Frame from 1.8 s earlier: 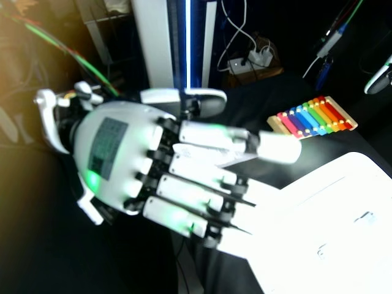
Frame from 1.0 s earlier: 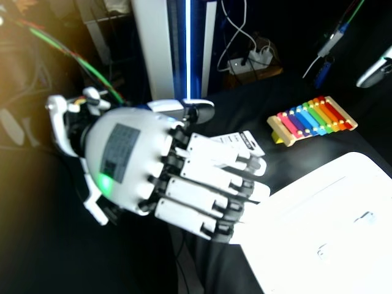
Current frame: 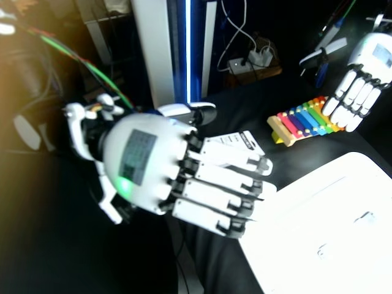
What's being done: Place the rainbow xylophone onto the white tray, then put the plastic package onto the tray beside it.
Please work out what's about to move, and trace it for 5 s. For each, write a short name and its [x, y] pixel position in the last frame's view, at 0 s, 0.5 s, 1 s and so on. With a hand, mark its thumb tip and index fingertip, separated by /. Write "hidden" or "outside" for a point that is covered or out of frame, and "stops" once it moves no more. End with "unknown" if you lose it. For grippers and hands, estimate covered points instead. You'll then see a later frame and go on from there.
rainbow xylophone: [313, 121] [313, 121] [313, 121] [313, 121] [313, 120] [313, 117] [317, 116] [340, 123] [363, 130] [383, 149] [390, 174]
left robot hand: [216, 111]/[270, 169] [216, 115]/[271, 170] [216, 115]/[271, 169] [217, 115]/[271, 168] [216, 115]/[272, 167] [216, 115]/[271, 167] [217, 115]/[271, 167] [220, 114]/[273, 167] [223, 113]/[275, 168] [231, 116]/[277, 168] [245, 114]/[291, 160]
right robot hand: [300, 64]/[325, 113] [292, 71]/[310, 123] [287, 84]/[306, 139] [287, 92]/[306, 147] [290, 103]/[303, 149] [290, 100]/[302, 146] [294, 98]/[306, 145] [313, 106]/[333, 152] [331, 114]/[360, 160] [348, 132]/[384, 177] [358, 155]/[391, 199]

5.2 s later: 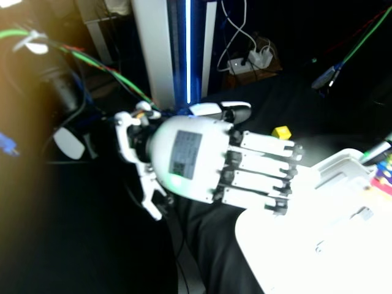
rainbow xylophone: [391, 180] [391, 179] [391, 184] [390, 190] [390, 195] [390, 200] [389, 204] [389, 209] [388, 213] stops
left robot hand: [251, 110]/[298, 155] [267, 97]/[328, 129] [269, 93]/[333, 124] [269, 90]/[336, 119] [270, 90]/[338, 116] [272, 91]/[340, 110] [271, 90]/[344, 102] [272, 86]/[345, 99] [272, 82]/[346, 97] [258, 81]/[330, 100] [240, 81]/[325, 107]
right robot hand: [361, 162]/[391, 205] [369, 169]/[391, 211] [361, 173]/[391, 214] [357, 176]/[391, 216] [359, 182]/[391, 219] [364, 190]/[391, 221] [365, 190]/[391, 220] [369, 183]/[391, 214] [372, 177]/[391, 209] [383, 145]/[391, 184] outside

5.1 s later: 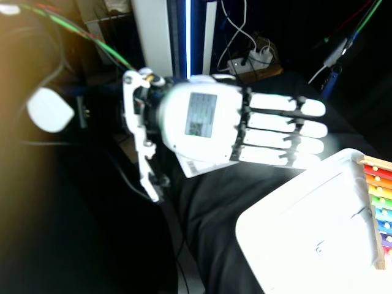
white-backed plastic package: [219, 153] [219, 153] [219, 153] [219, 153] [219, 153] [219, 153] [219, 153] [217, 152] [210, 148] [204, 150] [205, 152]
left robot hand: [236, 81]/[325, 109] [216, 82]/[301, 118] [204, 88]/[282, 128] [200, 93]/[270, 136] [200, 96]/[262, 143] [193, 106]/[244, 150] [182, 110]/[236, 162] [183, 113]/[233, 161] [186, 127]/[215, 154] [188, 134]/[210, 154] [191, 136]/[209, 154]
right robot hand: outside outside [385, 83]/[391, 127] [378, 80]/[391, 126] [374, 80]/[391, 126] [367, 80]/[391, 125] [368, 83]/[391, 127] [368, 83]/[391, 127] [367, 86]/[391, 129] stops

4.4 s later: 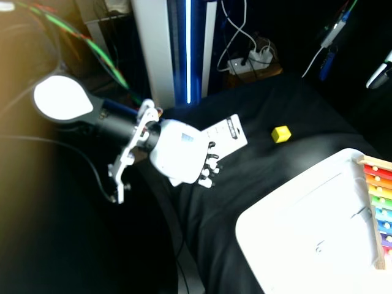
white-backed plastic package: [204, 150] [205, 152] [206, 154] [209, 161] [216, 164] [224, 163] [239, 160] [235, 168] [229, 174] stops
left robot hand: [188, 134]/[210, 154] [190, 136]/[209, 154] [192, 138]/[208, 154] [198, 145]/[212, 159] [207, 147]/[220, 160] [218, 145]/[231, 157] [236, 137]/[249, 151] [260, 121]/[274, 136] [274, 113]/[288, 128] [257, 111]/[291, 138] [232, 121]/[281, 151]
right robot hand: [367, 87]/[391, 130] [368, 88]/[391, 131] [368, 89]/[391, 132] [365, 91]/[391, 134] [361, 91]/[391, 135] [361, 92]/[391, 136] [360, 93]/[391, 136] [357, 94]/[391, 137] [355, 95]/[391, 138] [351, 94]/[391, 138] [350, 94]/[391, 138]

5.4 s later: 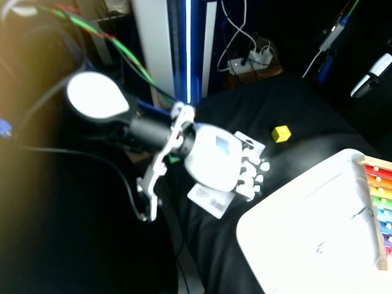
white-backed plastic package: [227, 175] [227, 175] [225, 175] [222, 170] [214, 159] [215, 163] [223, 168] [245, 177] [274, 190] [303, 202] [321, 218]
left robot hand: [214, 134]/[266, 166] [212, 147]/[257, 177] [214, 155]/[248, 179] [215, 158]/[242, 178] [212, 152]/[228, 168] [216, 154]/[230, 169] [226, 157]/[241, 173] [250, 164]/[265, 182] [280, 175]/[296, 195] [310, 187]/[326, 208] [328, 201]/[346, 223]
right robot hand: [352, 96]/[391, 140] [348, 96]/[391, 140] [347, 96]/[391, 140] [345, 97]/[391, 141] [342, 96]/[391, 141] [343, 98]/[391, 142] [343, 100]/[391, 142] [342, 100]/[391, 143] [341, 101]/[391, 145] [340, 102]/[391, 146] [345, 99]/[391, 146]

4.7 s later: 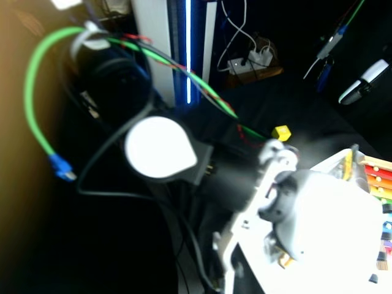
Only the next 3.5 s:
white-backed plastic package: [315, 207] [325, 225] [332, 234] [334, 228] [337, 223] hidden hidden hidden
left robot hand: [322, 191]/[339, 213] [332, 208]/[350, 230] [338, 216]/[357, 240] [336, 211]/[359, 238] [334, 207]/[360, 236] [342, 197]/[390, 257] [318, 187]/[391, 246] [305, 148]/[391, 209]
right robot hand: [340, 102]/[391, 147] [348, 97]/[391, 145] [351, 93]/[391, 144] [350, 92]/[391, 143] [348, 92]/[391, 142] [347, 91]/[391, 142] [345, 92]/[391, 142] [345, 94]/[391, 144]

